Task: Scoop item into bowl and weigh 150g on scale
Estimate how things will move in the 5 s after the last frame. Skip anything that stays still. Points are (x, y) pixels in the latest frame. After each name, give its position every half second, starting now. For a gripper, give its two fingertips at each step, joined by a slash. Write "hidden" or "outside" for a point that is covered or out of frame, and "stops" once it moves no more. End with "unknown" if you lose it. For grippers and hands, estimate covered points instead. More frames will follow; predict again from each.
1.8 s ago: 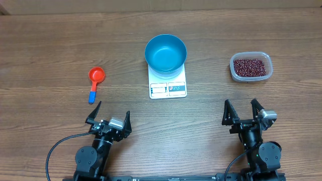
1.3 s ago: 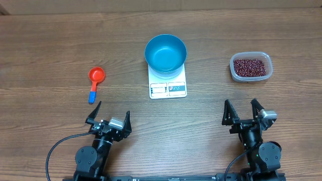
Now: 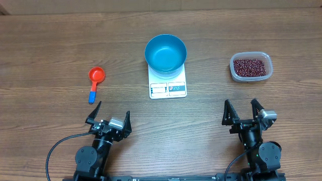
robot's left gripper: (102, 102)/(128, 112) (102, 102)/(128, 112) (102, 102)/(128, 112) (102, 102)/(128, 112) (102, 102)/(128, 111) (99, 102)/(127, 110) (96, 101)/(125, 109) (96, 85)/(126, 95) (107, 65)/(135, 77) (115, 65)/(141, 78) (94, 60)/(121, 66)

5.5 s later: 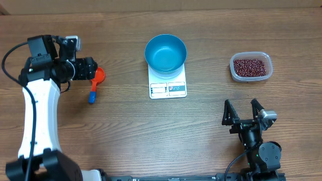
red measuring scoop with blue handle: (96, 82) (96, 82) (96, 82) (96, 82) (96, 82) (96, 82) (96, 75) (86, 55) (92, 64) (92, 65) (97, 65)
robot's left gripper: (79, 67)/(97, 66) (80, 69)/(96, 68) (84, 71)/(96, 71) (88, 73)/(96, 73) (88, 71)/(95, 71) (90, 73)/(95, 73) (91, 69)/(91, 69) (75, 56)/(75, 56) (82, 66)/(82, 66) stops
robot's right gripper: (228, 101)/(252, 100) (228, 101)/(252, 100) (227, 101)/(252, 100) (227, 101)/(252, 100) (227, 101)/(252, 100) (228, 101)/(252, 100) (227, 101)/(252, 100) (228, 101)/(252, 100) (222, 103)/(246, 100) (212, 111)/(230, 104) (212, 99)/(231, 95)

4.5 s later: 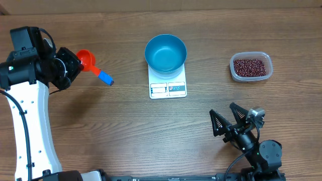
red measuring scoop with blue handle: (92, 65) (97, 65) (103, 65) (108, 65) (131, 69) (145, 74) (150, 76) (152, 77) (159, 78) (169, 80) (184, 84)
robot's left gripper: (82, 67)/(82, 67) (83, 66)/(83, 66) (83, 66)/(83, 66) (99, 66)/(100, 66) (123, 74)/(123, 73) (136, 80)/(136, 80) (137, 80)/(137, 80) (140, 81)/(141, 81) (140, 82)/(142, 80) (134, 67)/(143, 59) (136, 59)/(148, 53)
robot's right gripper: (212, 111)/(230, 104) (212, 99)/(231, 95) (198, 76)/(215, 76) (175, 75)/(188, 77) (166, 70)/(176, 74) (153, 76)/(161, 79) (153, 77)/(158, 80) (153, 78)/(156, 79) (155, 78)/(155, 78) (169, 79)/(169, 79) (193, 89)/(193, 89)

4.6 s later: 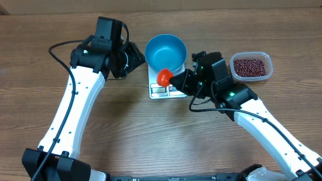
red measuring scoop with blue handle: (171, 80) (187, 84) (203, 88) (213, 91) (213, 89) (211, 85) (213, 84) (216, 84) (216, 84) (216, 83) (221, 82)
robot's left gripper: (134, 64)/(145, 57) (136, 59)/(149, 53) (135, 60)/(151, 53) (134, 61)/(153, 53) (138, 58)/(158, 50) (139, 57)/(160, 48) (142, 57)/(164, 49) (141, 59)/(164, 52) (143, 56)/(165, 52) (143, 51)/(166, 53) (155, 62)/(157, 62)
robot's right gripper: (173, 81)/(173, 81) (198, 92)/(198, 92) (211, 95)/(211, 95) (213, 95)/(213, 95) (212, 90)/(212, 90) (208, 86)/(208, 86) (213, 85)/(213, 85) (214, 86)/(214, 86) (214, 86)/(214, 86) (214, 84)/(214, 84) (222, 83)/(222, 83)

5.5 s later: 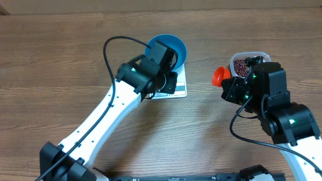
robot's left gripper: (168, 82)/(168, 82) (171, 84)/(171, 84) (172, 86)/(172, 86) (171, 87)/(171, 87) (172, 85)/(172, 85) (173, 85)/(173, 85) (172, 88)/(172, 88) stops

